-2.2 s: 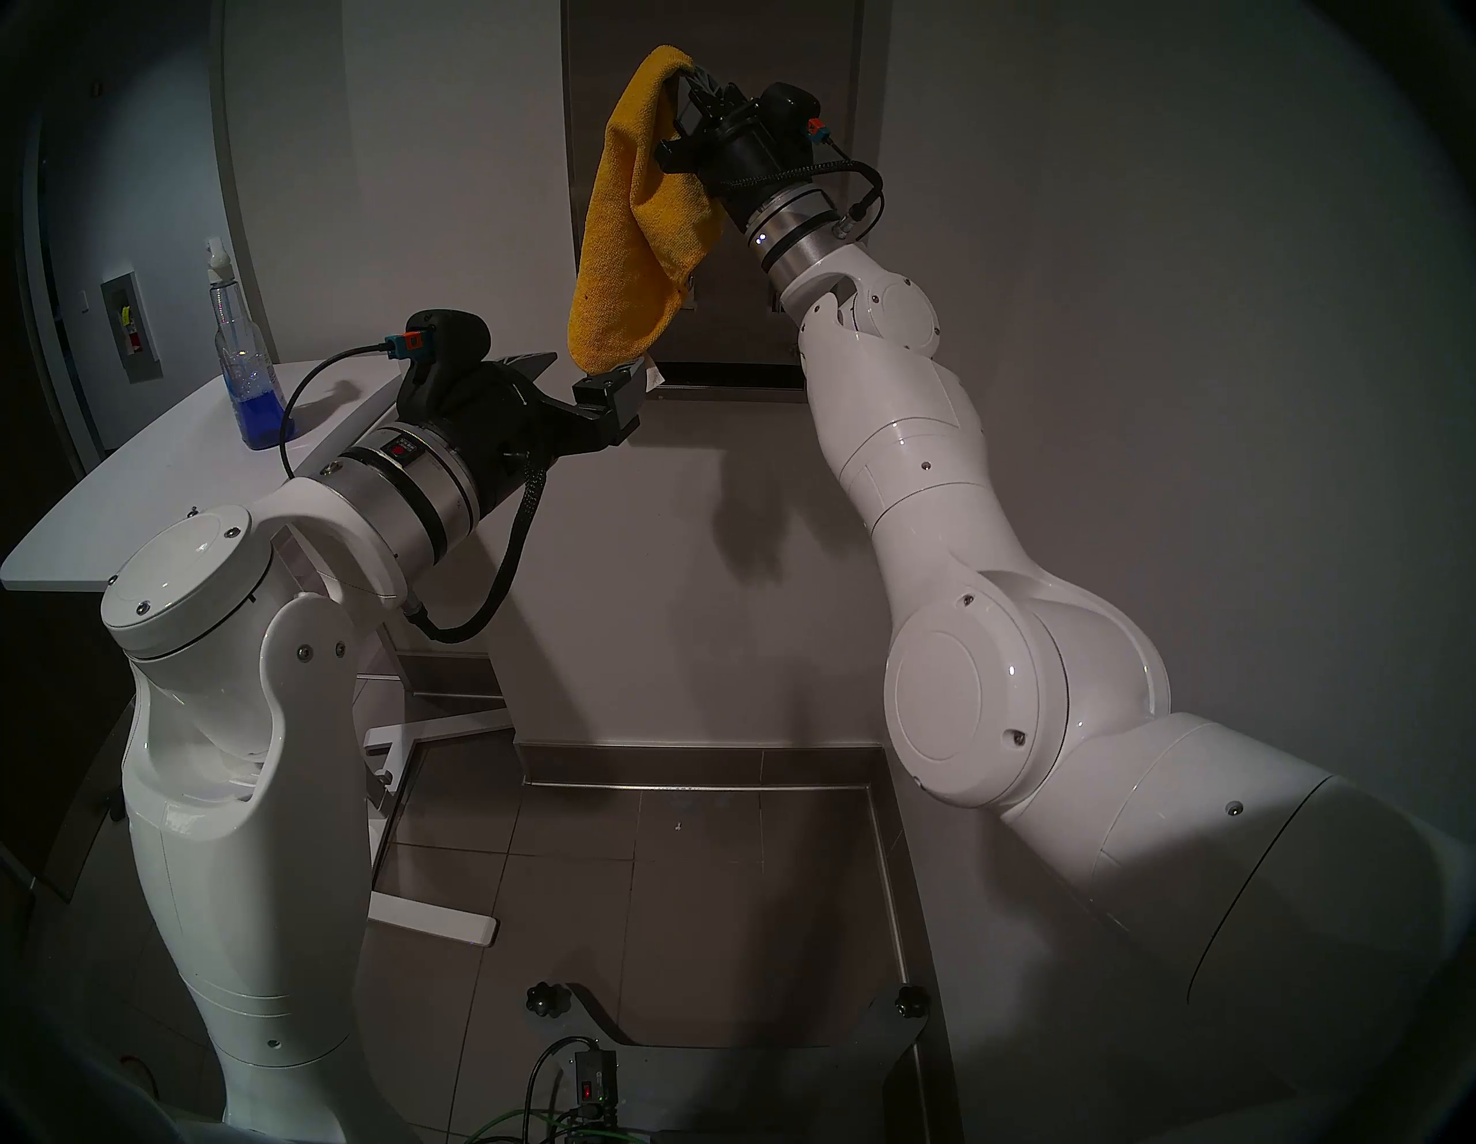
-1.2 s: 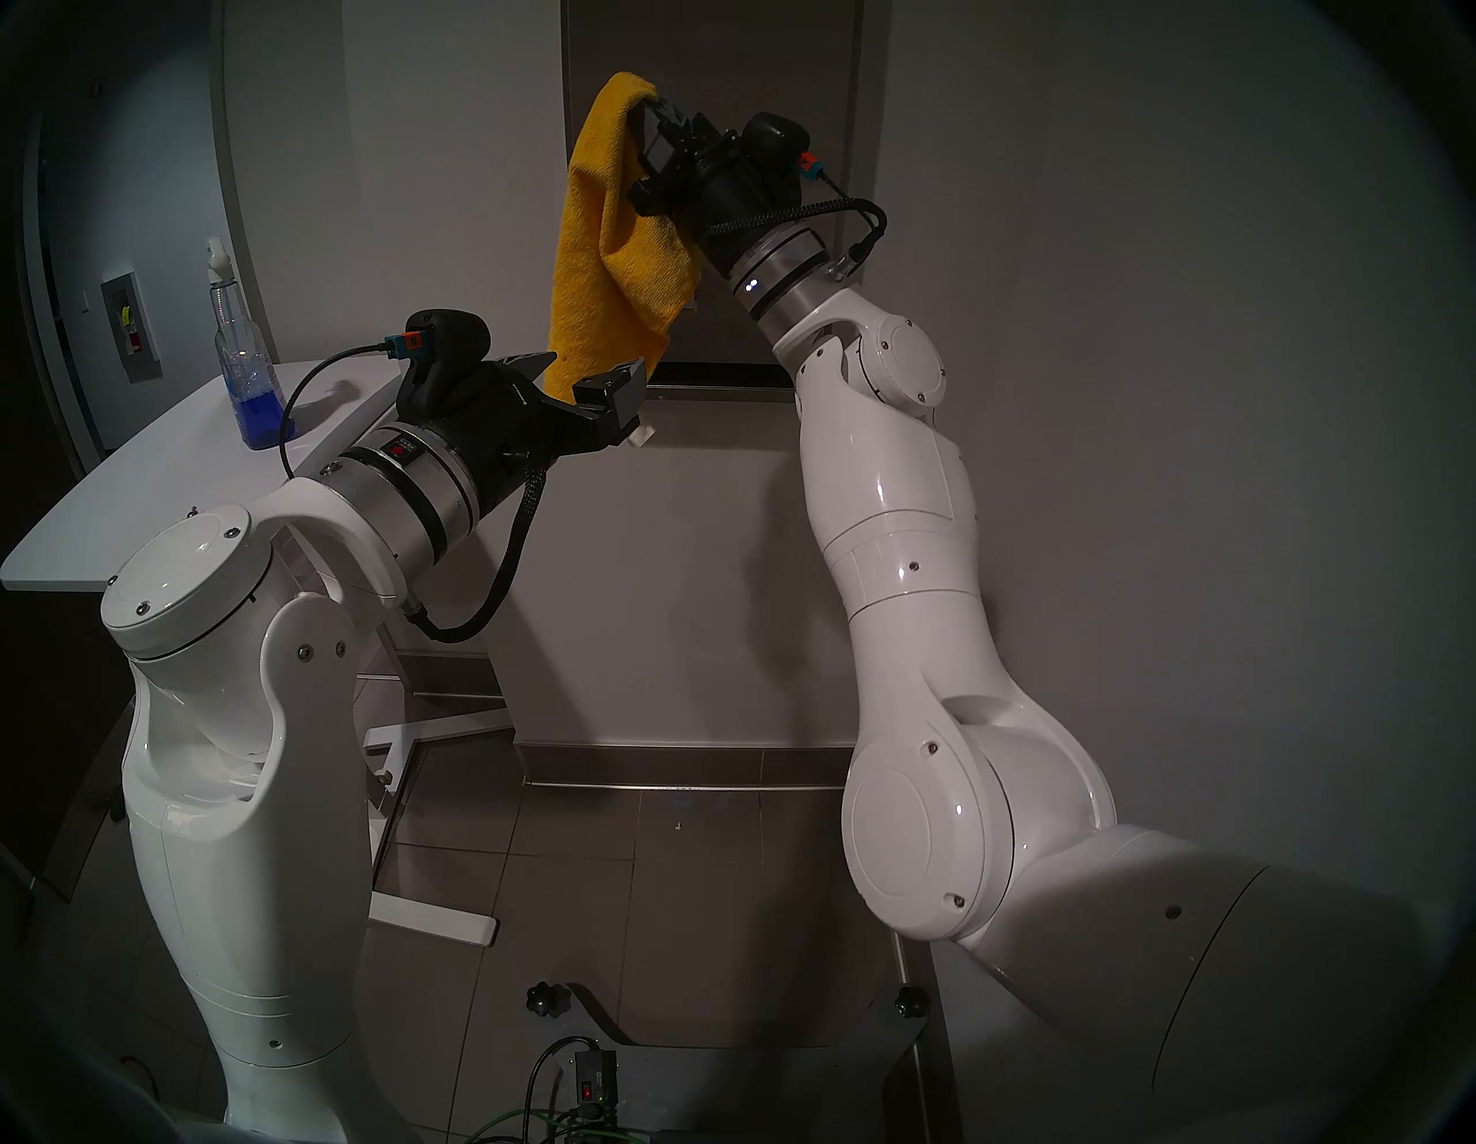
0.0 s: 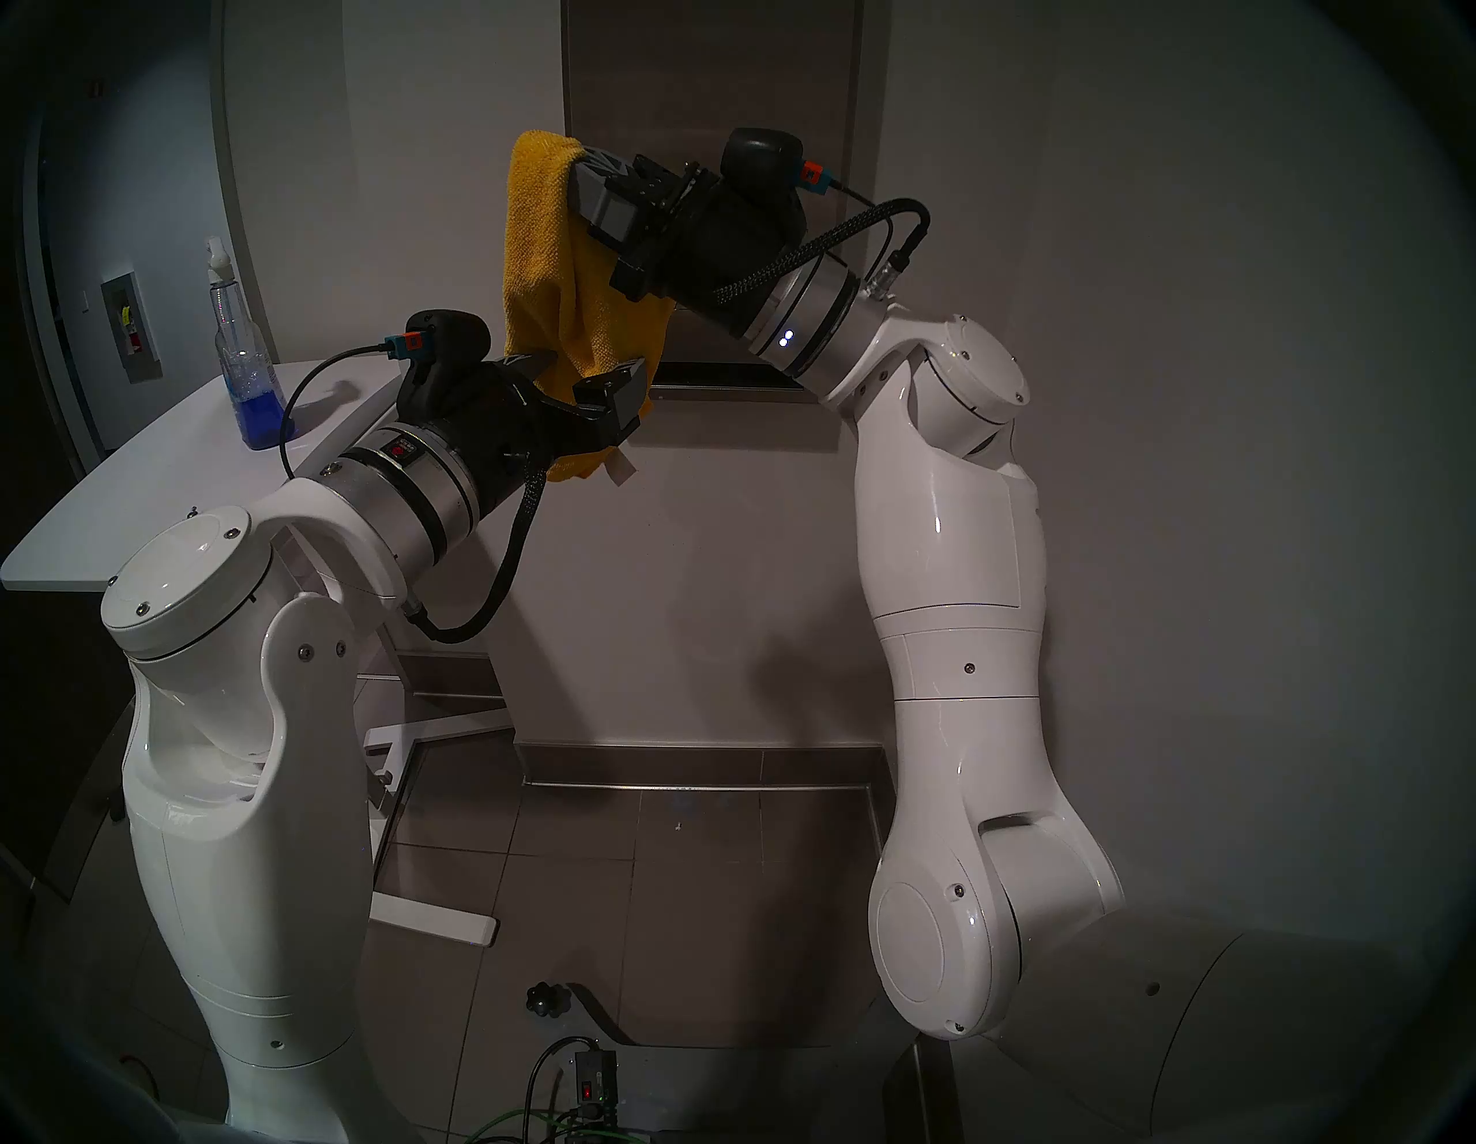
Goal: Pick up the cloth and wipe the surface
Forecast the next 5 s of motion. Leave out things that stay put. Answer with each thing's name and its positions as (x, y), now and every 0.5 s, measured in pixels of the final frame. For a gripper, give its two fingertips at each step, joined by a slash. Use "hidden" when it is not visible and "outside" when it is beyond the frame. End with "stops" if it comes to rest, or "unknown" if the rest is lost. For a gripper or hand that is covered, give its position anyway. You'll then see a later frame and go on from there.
yellow cloth: (579, 304) (564, 304) (555, 306) (513, 303) (507, 356) (476, 413) (372, 412) (291, 392) (219, 373) (148, 353) (224, 401)
robot's left gripper: (525, 372)/(612, 379) (534, 367)/(586, 374) (537, 359)/(540, 360) (475, 335)/(478, 336) (429, 334)/(433, 334) (413, 346)/(416, 347) (288, 342)/(292, 343) (209, 337)/(212, 338) (147, 310)/(149, 310) outside (194, 337)/(196, 339)
robot's right gripper: (592, 174)/(591, 174) (574, 175)/(573, 176) (608, 214)/(565, 223) (636, 228)/(564, 229) (632, 220)/(558, 219) stops

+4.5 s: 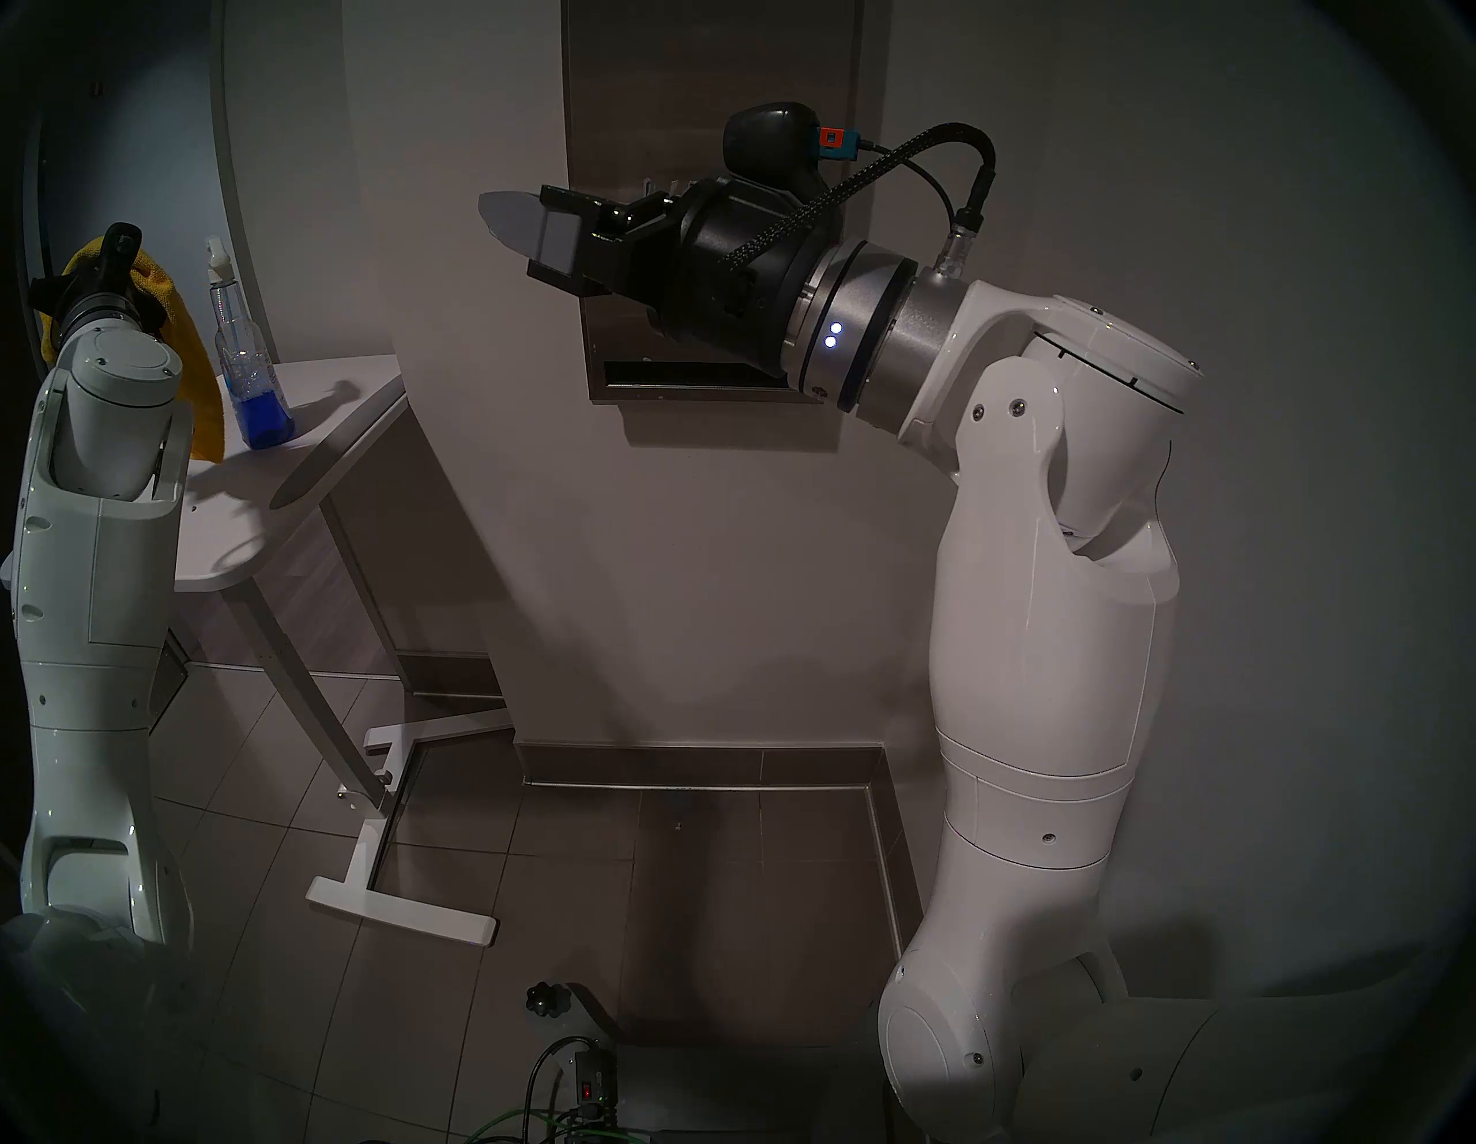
yellow cloth: (148, 353) (224, 401) (221, 418) (211, 427) (207, 434) (204, 441) (201, 447) (184, 452) (189, 431) (155, 443) (174, 443)
robot's left gripper: outside (194, 337)/(196, 339) (162, 360)/(163, 363) (136, 356)/(136, 359) (147, 388)/(149, 391) (129, 383)/(167, 439) (144, 407)/(146, 408) (106, 382)/(153, 398) (108, 372)/(158, 376) (99, 392)/(102, 390) (96, 396)/(139, 374)

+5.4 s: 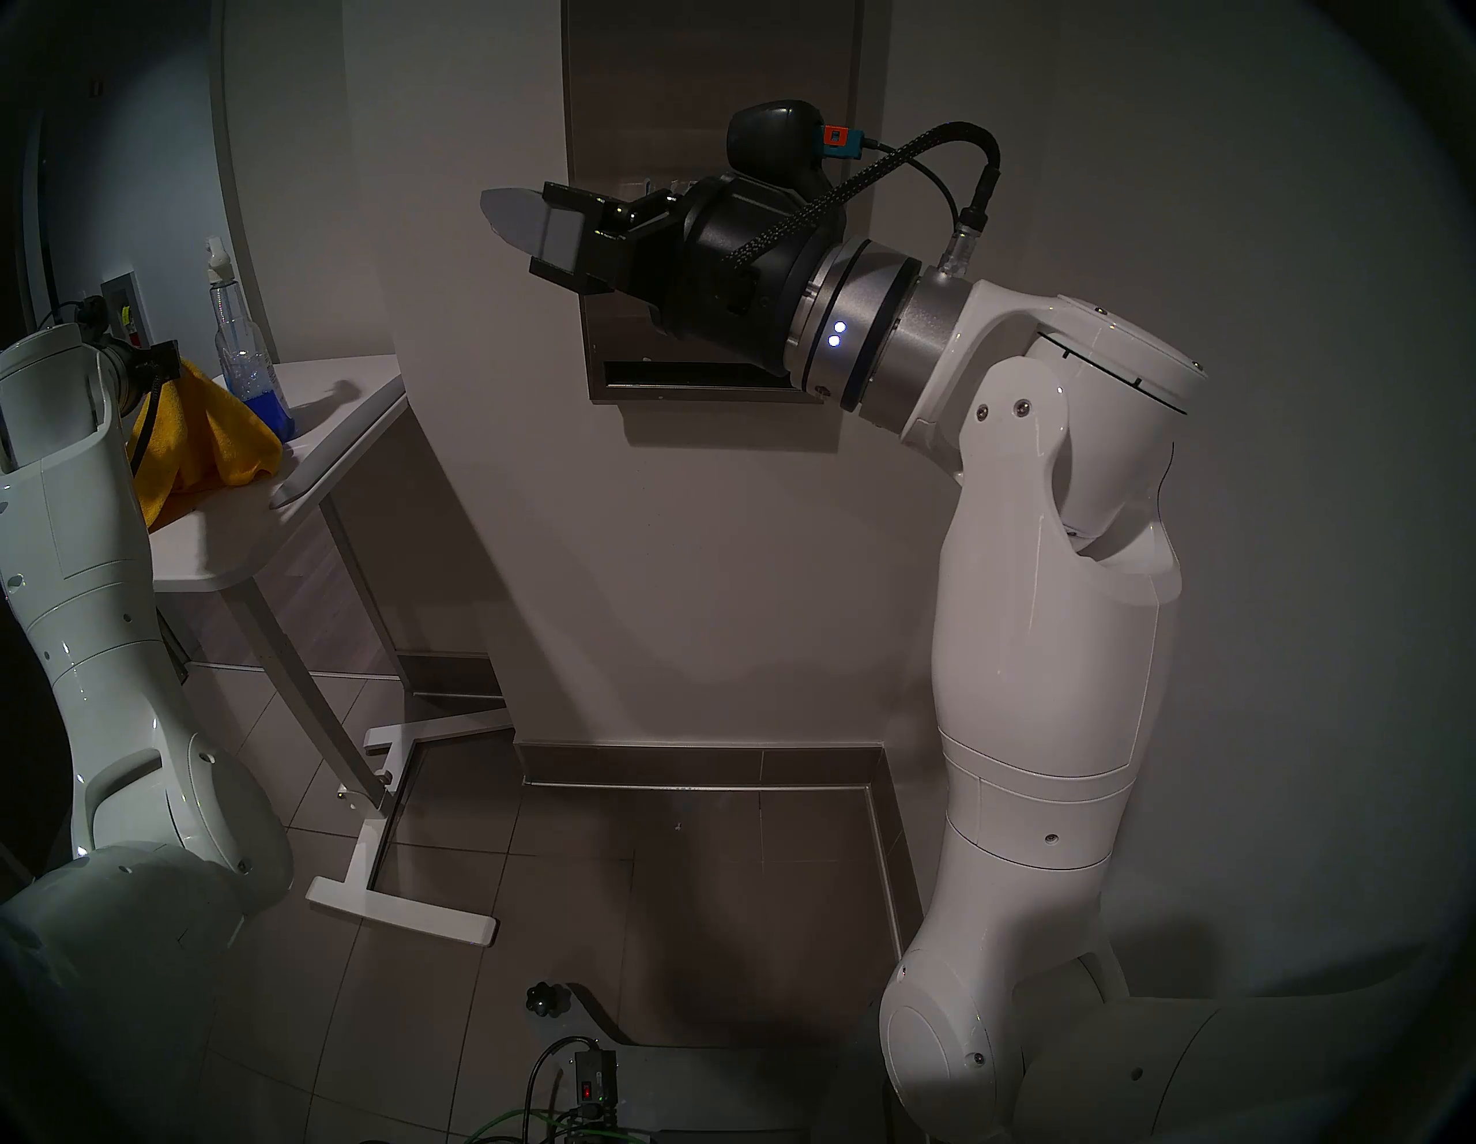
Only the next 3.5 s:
yellow cloth: (189, 443) (173, 428) (157, 413) (177, 444) (191, 473) (189, 477) hidden (189, 477)
robot's left gripper: (119, 371)/(127, 366) outside/(139, 302) outside/(128, 305) (110, 415)/(167, 381) (152, 458)/(219, 425) (178, 459)/(253, 430) (305, 333)/(393, 325) (454, 334)/(540, 358)

